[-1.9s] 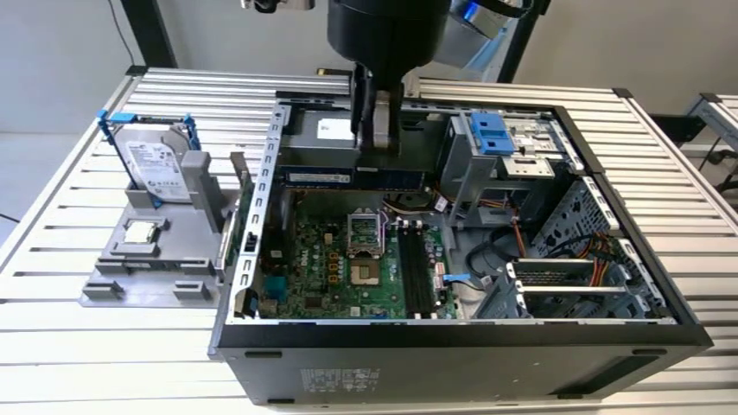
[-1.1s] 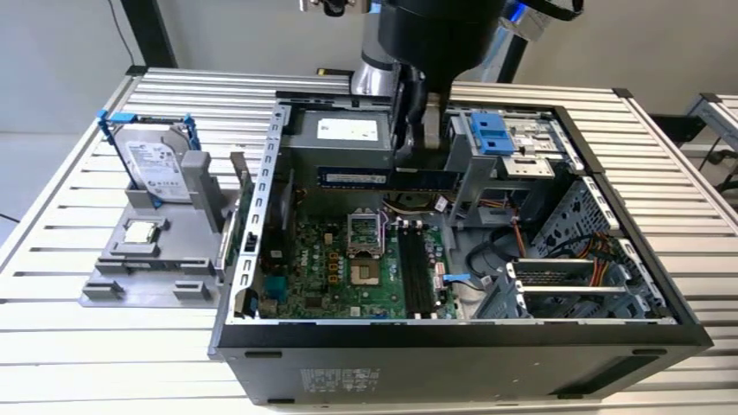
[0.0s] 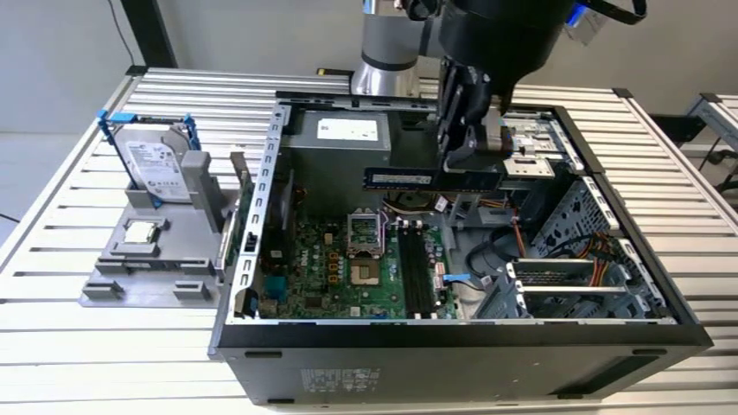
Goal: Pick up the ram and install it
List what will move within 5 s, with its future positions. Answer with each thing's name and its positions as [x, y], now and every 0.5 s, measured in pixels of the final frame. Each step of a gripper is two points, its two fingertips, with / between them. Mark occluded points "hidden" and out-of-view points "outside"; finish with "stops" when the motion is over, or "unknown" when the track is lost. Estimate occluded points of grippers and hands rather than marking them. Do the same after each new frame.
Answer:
blue RAM stick: [432, 180] [454, 181] [475, 181] [495, 181] [514, 182] [511, 173] [507, 164] [502, 150] [497, 139] [494, 135] [494, 134]
gripper: [442, 180]/[442, 180] [462, 180]/[462, 180] [483, 181]/[483, 181] [504, 181]/[504, 181] [522, 181]/[522, 181] [521, 179]/[521, 179] [515, 166]/[515, 166] [509, 151]/[509, 151] [503, 137]/[503, 137] stops

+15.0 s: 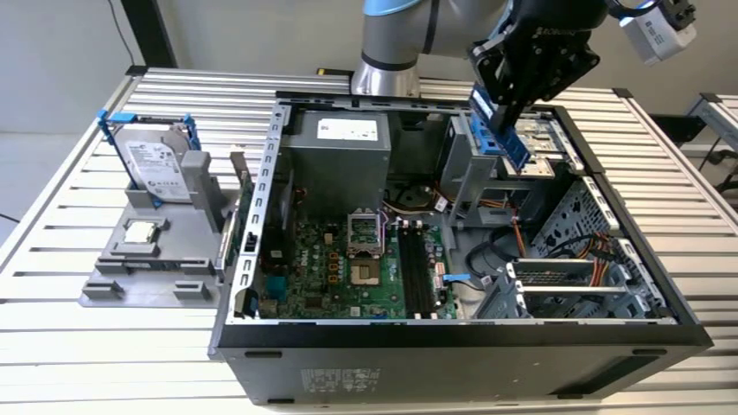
blue RAM stick: [499, 127] [500, 129] [500, 134] [503, 142] [503, 149] [502, 152] [500, 155] [498, 157] [496, 158] [492, 162] [488, 166]
gripper: [500, 128]/[500, 128] [500, 129]/[500, 129] [502, 137]/[502, 137] [504, 147]/[504, 147] [504, 154]/[504, 154] [500, 158]/[500, 158] [499, 158]/[499, 158] [499, 159]/[499, 159] [496, 159]/[496, 159] [492, 163]/[492, 163] [489, 169]/[489, 169]

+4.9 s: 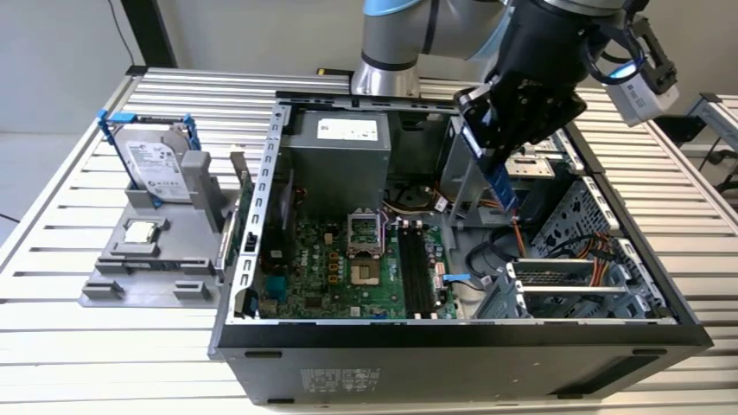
blue RAM stick: [489, 165] [485, 171] [480, 178] [476, 184] [471, 190] [467, 196] [462, 202] [460, 205] [457, 208] [455, 211] [452, 219]
gripper: [489, 168]/[489, 168] [486, 174]/[486, 174] [482, 180]/[482, 180] [478, 185]/[478, 185] [471, 191]/[471, 191] [467, 195]/[467, 195] [463, 200]/[463, 200] [460, 205]/[460, 205] [458, 208]/[458, 208] [456, 211]/[456, 211] [452, 217]/[452, 217]

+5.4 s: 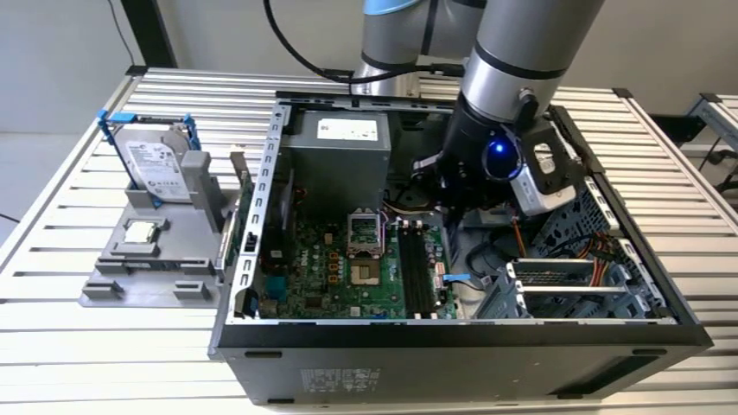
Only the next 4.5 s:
blue RAM stick: [450, 226] [448, 234] [446, 239] [443, 243] [442, 247] [441, 249] [440, 251] [439, 253] [435, 257] [433, 262]
gripper: [450, 223]/[450, 223] [449, 232]/[449, 232] [447, 237]/[447, 237] [443, 241]/[443, 241] [441, 246]/[441, 246] [441, 247]/[441, 247] [439, 248]/[439, 248] [438, 251]/[438, 251] [436, 254]/[436, 254] [435, 261]/[435, 261]

